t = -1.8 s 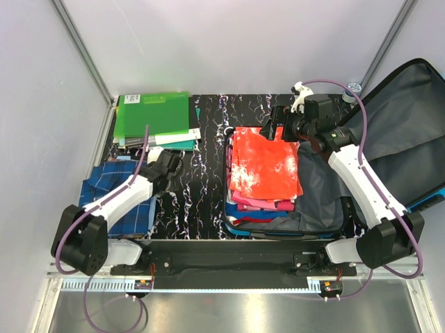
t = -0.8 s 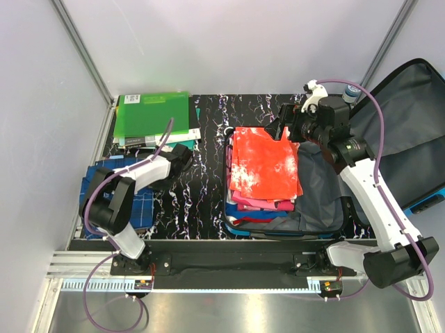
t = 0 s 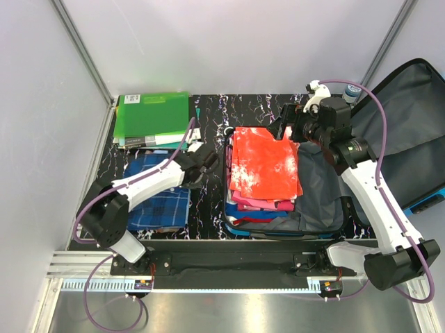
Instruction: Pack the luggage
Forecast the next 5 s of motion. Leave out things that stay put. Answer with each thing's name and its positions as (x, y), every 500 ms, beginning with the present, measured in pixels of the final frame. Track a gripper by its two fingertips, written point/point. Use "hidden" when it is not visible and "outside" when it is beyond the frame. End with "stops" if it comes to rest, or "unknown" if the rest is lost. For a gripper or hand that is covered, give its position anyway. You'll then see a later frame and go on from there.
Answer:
blue plaid shirt: (156, 191) (170, 191) (173, 191) (173, 191) (173, 191) (173, 191) (172, 190) (175, 186) (207, 173) (240, 159) (263, 154)
red and brown plaid shirt: (157, 193) (172, 192) stops
light blue shirt: (157, 190) (172, 189) stops
left gripper: (188, 186)/(197, 185) (198, 176)/(208, 173) (169, 166)/(181, 162) (159, 173)/(172, 169) (157, 172)/(170, 165) stops
right gripper: (269, 132)/(291, 140) (253, 141)/(276, 146) (207, 175)/(225, 178) (196, 187)/(216, 188) (194, 183)/(212, 185) (196, 184)/(211, 185) (202, 185)/(208, 185) (203, 175)/(208, 175) (231, 157)/(236, 157) (265, 144)/(270, 145) (294, 142)/(299, 143)

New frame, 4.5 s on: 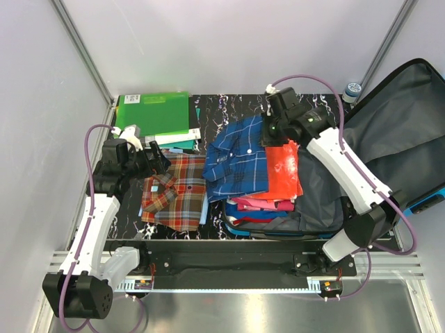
blue plaid shirt: (238, 160) (263, 154) (265, 158) (266, 161) (265, 162) stops
right gripper: (262, 144)/(267, 146) (293, 142)/(298, 143) (296, 142)/(306, 144) (279, 137)/(298, 140) (253, 140)/(273, 141) (245, 145)/(263, 145) (200, 180)/(218, 178) (192, 184)/(210, 182) (189, 186)/(208, 185) stops

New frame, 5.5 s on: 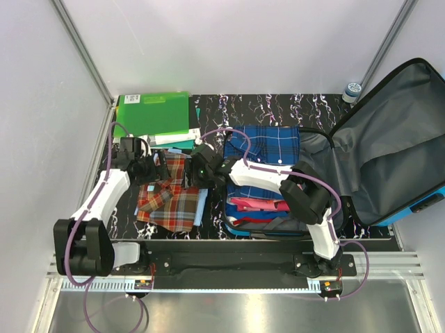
red and brown plaid shirt: (170, 191) (168, 191) (167, 191) (170, 190) (182, 188) (219, 181) (242, 182) (256, 180) (263, 181) stops
left gripper: (152, 182)/(167, 178) (153, 183)/(168, 180) (153, 185)/(169, 181) (147, 175)/(162, 171) (137, 161)/(149, 155) (137, 164)/(148, 159) (136, 166)/(147, 161) (136, 166)/(147, 161) (137, 166)/(148, 161) (138, 165)/(150, 160) (140, 166)/(152, 161)
right gripper: (185, 187)/(202, 188) (184, 187)/(199, 188) (183, 187)/(195, 189) (183, 184)/(192, 186) (190, 179)/(196, 180) (229, 172)/(235, 174) (257, 173)/(263, 175) (274, 174)/(279, 175) (281, 175)/(289, 176) (278, 173)/(295, 174) (256, 187)/(275, 187)

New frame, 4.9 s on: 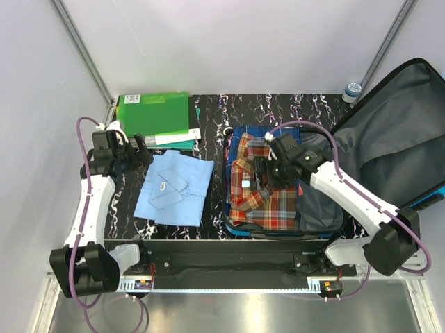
right gripper: (257, 188)/(276, 188) (247, 181)/(268, 181) (216, 185)/(237, 183) (186, 194)/(207, 191) (187, 194)/(207, 195) (189, 193)/(207, 195) (192, 191)/(208, 194) (195, 190)/(207, 192) (195, 188)/(205, 189) (196, 186)/(203, 187) (194, 189)/(205, 190)

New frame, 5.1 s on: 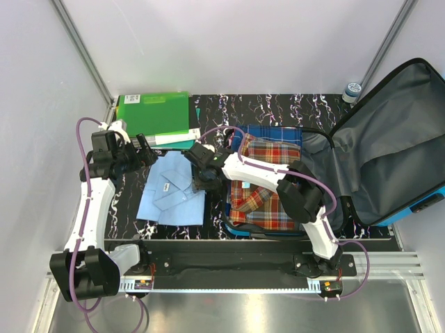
light blue shirt: (174, 189) (172, 189) (171, 189) (180, 180) (212, 149) (250, 126) (267, 141) (282, 150) (298, 154) (303, 157) (304, 157)
right gripper: (194, 190)/(206, 190) (191, 189)/(204, 189) (192, 190)/(201, 189) (199, 181)/(204, 180) (218, 147)/(223, 148) (260, 124)/(266, 126) (284, 133)/(289, 134) (309, 148)/(314, 148) (309, 152)/(315, 152) (308, 155)/(322, 154) (305, 132)/(325, 138)

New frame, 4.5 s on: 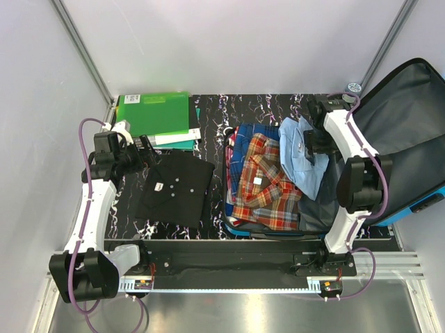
black button shirt: (175, 189) (175, 189) (175, 189) (175, 189) (175, 189) (175, 189) (175, 189) (175, 189) (171, 188) (184, 191) (224, 186)
right gripper: (308, 155)/(322, 154) (305, 131)/(325, 138) (286, 154)/(306, 165) (276, 137)/(297, 143) (222, 171)/(242, 172) (185, 195)/(205, 192) (186, 195)/(205, 193) (187, 195)/(205, 195) (191, 193)/(200, 194) (201, 187)/(206, 187) (233, 183)/(238, 183)

